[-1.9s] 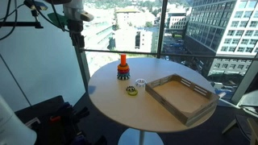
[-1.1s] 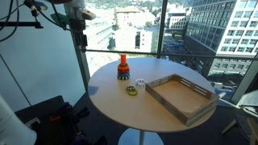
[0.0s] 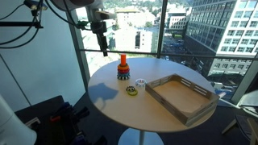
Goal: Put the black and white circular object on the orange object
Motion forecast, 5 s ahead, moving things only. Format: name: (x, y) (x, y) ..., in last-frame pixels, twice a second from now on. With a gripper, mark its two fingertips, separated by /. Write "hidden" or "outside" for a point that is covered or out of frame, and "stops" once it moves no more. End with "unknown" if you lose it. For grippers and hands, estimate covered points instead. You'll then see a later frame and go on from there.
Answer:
gripper: (106, 56)/(103, 52) (116, 62)/(113, 58) (123, 66)/(119, 62) (123, 67)/(119, 63) (123, 74)/(121, 69) (127, 83)/(125, 77) (129, 89)/(127, 83) (132, 91)/(128, 85) (133, 93)/(130, 87) (133, 94)/(130, 89) (133, 93)/(131, 90)

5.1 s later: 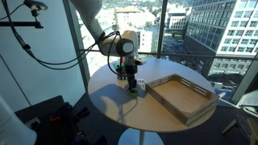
black and white striped ring: (131, 90) (131, 89) (131, 88) (132, 79) (134, 67) (131, 56) (128, 50) (127, 48) (126, 49) (125, 50) (124, 51)
gripper: (133, 93)/(131, 90) (132, 92)/(131, 91) (132, 91)/(132, 90) (133, 82)/(133, 81) (134, 69)/(134, 69) (132, 59)/(132, 58) (129, 52)/(129, 51) (127, 50)/(127, 49) (127, 51)/(127, 50) (126, 52)/(126, 51) (124, 54)/(124, 54)

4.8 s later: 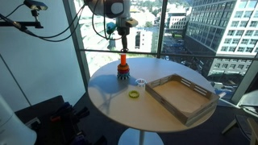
black and white striped ring: (125, 51) (124, 53) (124, 54) stops
gripper: (125, 53)/(125, 52) (124, 56)/(124, 55) (124, 55)/(123, 55) (123, 57)/(122, 53) (124, 56)/(123, 51) (127, 56)/(126, 52) (127, 57)/(126, 53) (125, 59)/(124, 55) (124, 60)/(124, 55) (124, 57)/(124, 53) (123, 56)/(123, 52)

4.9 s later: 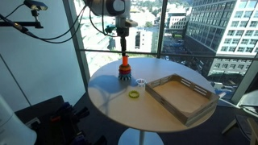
black and white striped ring: (125, 56) (125, 56) (125, 56) (125, 57) (125, 57) (125, 57) (125, 64) stops
gripper: (124, 56)/(123, 52) (122, 58)/(122, 54) (122, 60)/(121, 55) (122, 60)/(122, 55) (123, 59)/(123, 54) (124, 59)/(123, 54) (124, 60)/(123, 56) (124, 60)/(123, 56) (123, 59)/(122, 54) (120, 55)/(117, 51) (115, 49)/(111, 47)

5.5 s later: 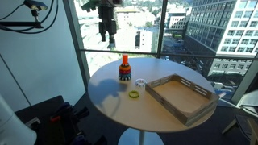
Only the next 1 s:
gripper: (111, 43)/(104, 42) (103, 37)/(96, 35) (102, 37)/(95, 35)

